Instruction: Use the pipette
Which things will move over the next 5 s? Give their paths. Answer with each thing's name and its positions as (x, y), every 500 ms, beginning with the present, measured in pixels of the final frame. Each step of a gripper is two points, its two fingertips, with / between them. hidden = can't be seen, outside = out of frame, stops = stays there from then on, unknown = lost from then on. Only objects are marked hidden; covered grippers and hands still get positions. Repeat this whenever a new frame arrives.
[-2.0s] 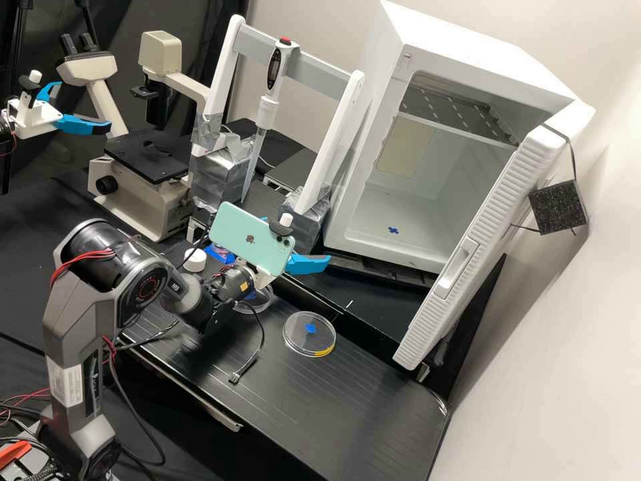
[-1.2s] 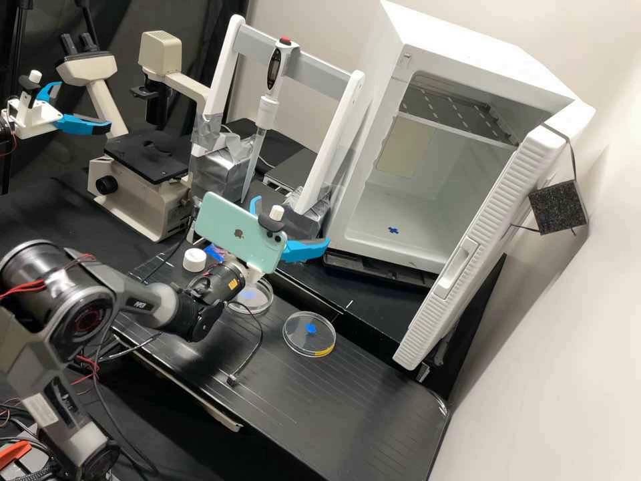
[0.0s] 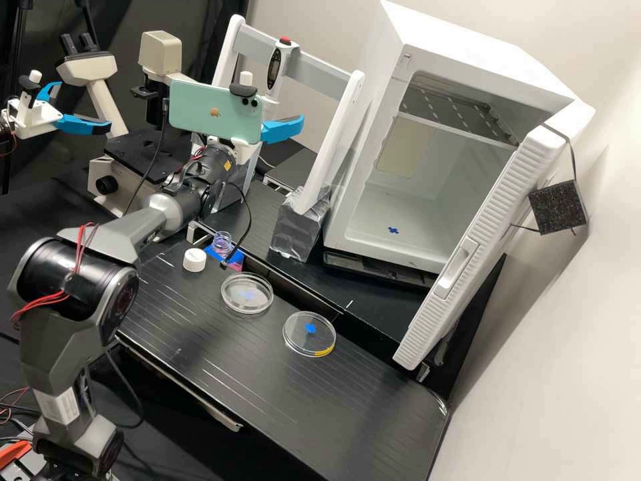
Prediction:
white pipette with red button: (267, 109) (267, 109) (267, 109) (267, 109) (267, 109) (267, 109) (270, 110) (274, 108) (278, 105) (281, 114) (264, 130)
robot's right gripper: (294, 119)/(234, 102) (283, 110)/(264, 105) (286, 102)/(267, 97) (282, 114)/(264, 108) (285, 111)/(267, 104) (285, 111)/(266, 104) (286, 111)/(268, 105) (290, 110)/(271, 103) (297, 106)/(279, 98) (303, 110)/(285, 99) (285, 127)/(265, 116)

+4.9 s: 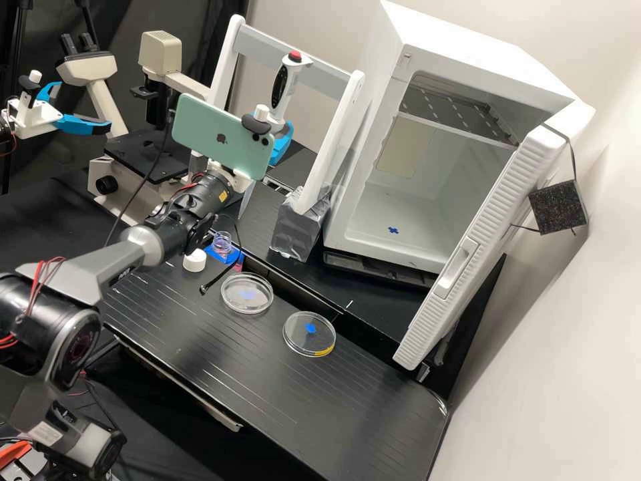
white pipette with red button: (267, 128) (252, 135) (246, 140) (245, 150) (244, 161) (234, 170) (228, 175) (236, 170) (241, 151) (239, 148) (245, 163)
robot's right gripper: (289, 127)/(269, 116) (272, 134)/(252, 124) (266, 138)/(246, 128) (265, 148)/(246, 138) (263, 160)/(245, 150) (246, 168)/(228, 160) (243, 175)/(225, 168) (255, 168)/(236, 160) (267, 153)/(247, 143) (257, 134)/(233, 125) (276, 171)/(253, 162)

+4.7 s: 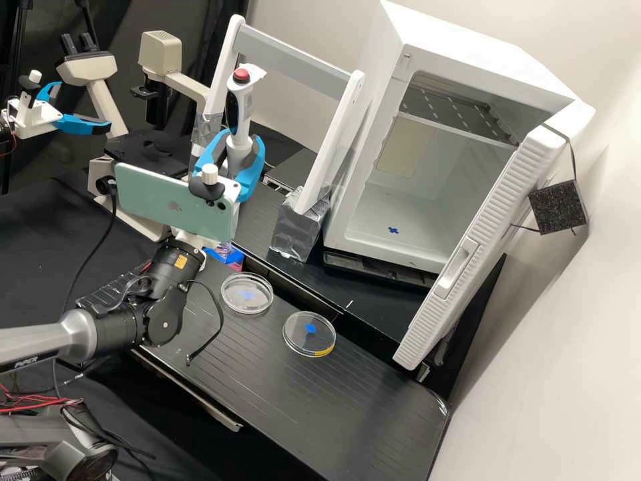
white pipette with red button: (237, 151) (251, 171) (256, 178) (240, 133) (255, 105) (265, 91) (267, 98) (267, 102) (258, 107) (258, 105) (267, 110)
robot's right gripper: (260, 148)/(237, 139) (284, 181)/(261, 172) (282, 189)/(260, 179) (254, 125)/(230, 118) (278, 101)/(257, 95) (290, 82)/(270, 75) (289, 95)/(270, 87) (287, 91)/(268, 83) (260, 97)/(241, 89) (263, 100)/(244, 92) (278, 109)/(260, 100)

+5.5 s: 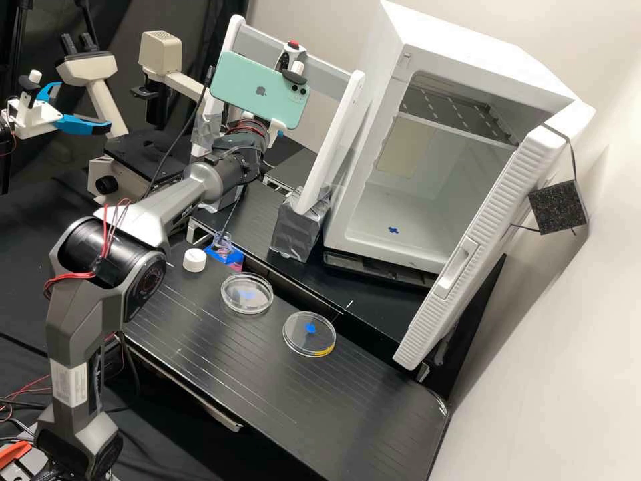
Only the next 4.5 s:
robot's right gripper: (281, 113)/(263, 104) (307, 131)/(236, 94) (301, 137)/(228, 99) (283, 170)/(199, 136) (280, 257)/(209, 210) (295, 270)/(227, 214) (309, 258)/(241, 201) (348, 285)/(304, 210) (332, 192)/(259, 130) (329, 196)/(258, 140)

